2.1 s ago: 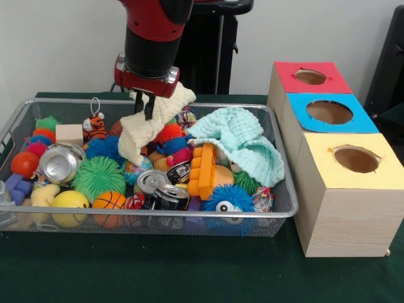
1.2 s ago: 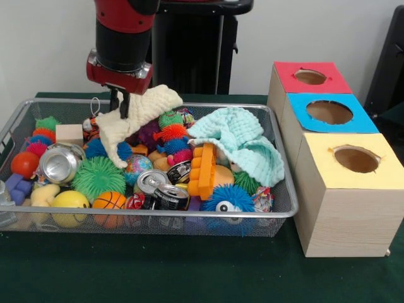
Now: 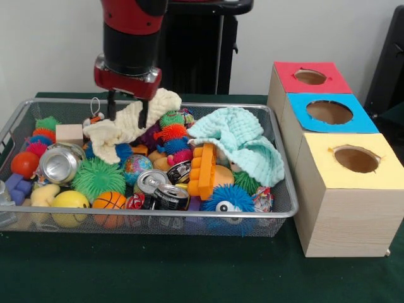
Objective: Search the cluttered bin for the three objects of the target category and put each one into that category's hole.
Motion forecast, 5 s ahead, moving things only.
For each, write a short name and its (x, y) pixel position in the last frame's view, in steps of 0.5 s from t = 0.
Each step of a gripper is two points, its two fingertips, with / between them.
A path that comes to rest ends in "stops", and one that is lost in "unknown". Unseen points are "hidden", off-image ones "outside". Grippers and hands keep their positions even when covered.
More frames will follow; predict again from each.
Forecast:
cream cloth: (129, 123) (129, 123) (129, 123) (129, 123) (129, 123) (129, 123) (129, 123) (129, 123) (128, 123) (123, 124) (112, 123)
mint cloth: (241, 143) (241, 143) (241, 143) (243, 144) (243, 144) (243, 144) (242, 143) (240, 141) (235, 137) (222, 134) (196, 128)
gripper: (122, 123)/(100, 117) (172, 125)/(150, 120) (209, 132)/(188, 129) (226, 141)/(206, 139) (226, 141)/(206, 138) (228, 142)/(208, 139) (213, 141)/(213, 141) (212, 139)/(212, 139) (189, 124)/(189, 124) (159, 116)/(159, 116) (130, 109)/(130, 109)

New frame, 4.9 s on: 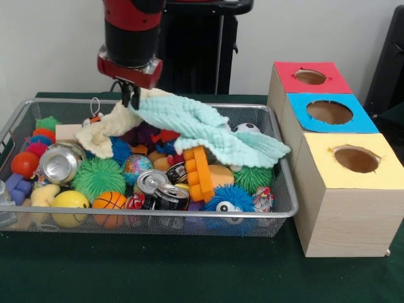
cream cloth: (117, 122) (97, 123) (97, 121) (107, 118) stops
mint cloth: (206, 130) (158, 121) (126, 127) (114, 135) (113, 145) stops
gripper: (126, 107)/(126, 107) (76, 91)/(76, 91) (36, 93)/(36, 93) (27, 103)/(27, 103) (51, 110)/(28, 101) (111, 99)/(88, 92) (153, 133)/(130, 128) (191, 142)/(168, 138) (224, 139)/(201, 136) (232, 147)/(211, 143) (235, 162)/(214, 158)

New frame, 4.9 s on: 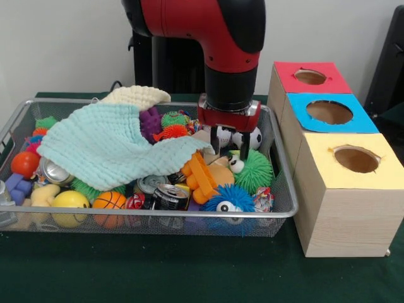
green puffer ball with eyes: (251, 171) (252, 172) (254, 173) (255, 175) (255, 177) (247, 169) (209, 122) (153, 117) (139, 127) (138, 132) (138, 132)
gripper: (236, 159)/(215, 155) (236, 168)/(215, 164) (243, 177)/(223, 173) (251, 190)/(236, 188) (242, 192)/(242, 192) (234, 175)/(234, 175) (202, 110)/(202, 110) (146, 102)/(146, 102) (133, 119)/(113, 112) (172, 114)/(152, 109) (199, 126)/(179, 121)

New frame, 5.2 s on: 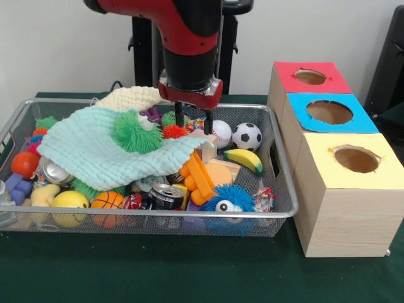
cream cloth: (110, 117) (110, 117) (110, 117) (110, 117) (109, 118) (103, 119) (97, 118) (101, 118) (108, 118) (113, 118) (117, 119)
mint cloth: (114, 149) (114, 149) (114, 149) (114, 149) (111, 151) (103, 157) (100, 155) (104, 155) (115, 159) (130, 161) (142, 161)
green puffer ball with eyes: (138, 132) (138, 132) (138, 132) (136, 132) (127, 134) (109, 141) (104, 141) (110, 138) (126, 137) (142, 136) (155, 137)
orange toy brick: (198, 179) (198, 179) (198, 179) (198, 179) (196, 177) (194, 172) (194, 172) (196, 172) (201, 170) (208, 170) (215, 169)
crushed black can: (167, 202) (167, 202) (167, 202) (167, 202) (167, 202) (167, 202) (167, 202) (168, 202) (174, 202) (182, 201) (187, 199)
gripper: (200, 132)/(180, 127) (188, 138)/(167, 132) (175, 142)/(154, 136) (144, 143)/(124, 136) (114, 143)/(94, 135) (92, 169)/(72, 162) (75, 168)/(75, 168) (89, 164)/(89, 164) (108, 164)/(108, 164) (128, 164)/(128, 164) (138, 164)/(137, 164)

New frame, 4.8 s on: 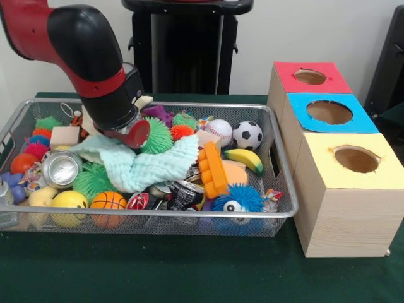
cream cloth: (115, 119) (121, 120) (126, 120) (133, 121) (135, 128) (139, 131) (144, 132) stops
mint cloth: (139, 162) (148, 161) (157, 160) (169, 161) (178, 156) (188, 146) (196, 138) (197, 136) stops
green puffer ball with eyes: (151, 136) (163, 137) (175, 139) (191, 142) (204, 137) (215, 129) (223, 124) (225, 122) (228, 122) (230, 122) (233, 122)
orange toy brick: (213, 170) (219, 168) (226, 168) (234, 167) (239, 166) stops
crushed black can: (186, 199) (189, 197) (193, 195) (202, 193) (205, 193) stops
small soccer ball: (247, 135) (250, 129) (251, 125) stops
gripper: (135, 163)/(135, 163) (148, 165)/(147, 165) (162, 164)/(162, 164) (181, 166)/(180, 166) (186, 154)/(185, 154) (204, 133)/(204, 133) (213, 123)/(212, 123) (210, 121)/(210, 121) (210, 120)/(210, 120) stops

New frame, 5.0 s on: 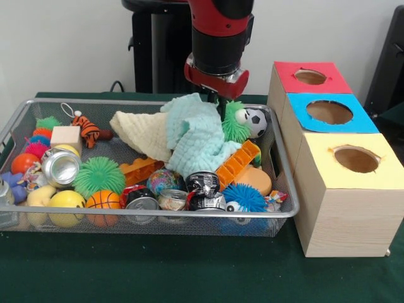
cream cloth: (144, 133) (143, 134) (132, 144) stops
mint cloth: (197, 134) (194, 135) (166, 154) (160, 157) stops
green puffer ball with eyes: (233, 122) (232, 122) (219, 129) stops
orange toy brick: (237, 165) (237, 165) (229, 168) stops
gripper: (212, 118)/(211, 118) (209, 118)/(208, 117) (201, 117)/(184, 108) (159, 104)/(144, 95) (115, 104)/(100, 93) (80, 120)/(65, 110) (44, 144)/(30, 133) (22, 154)/(7, 142) (18, 169)/(3, 157) stops

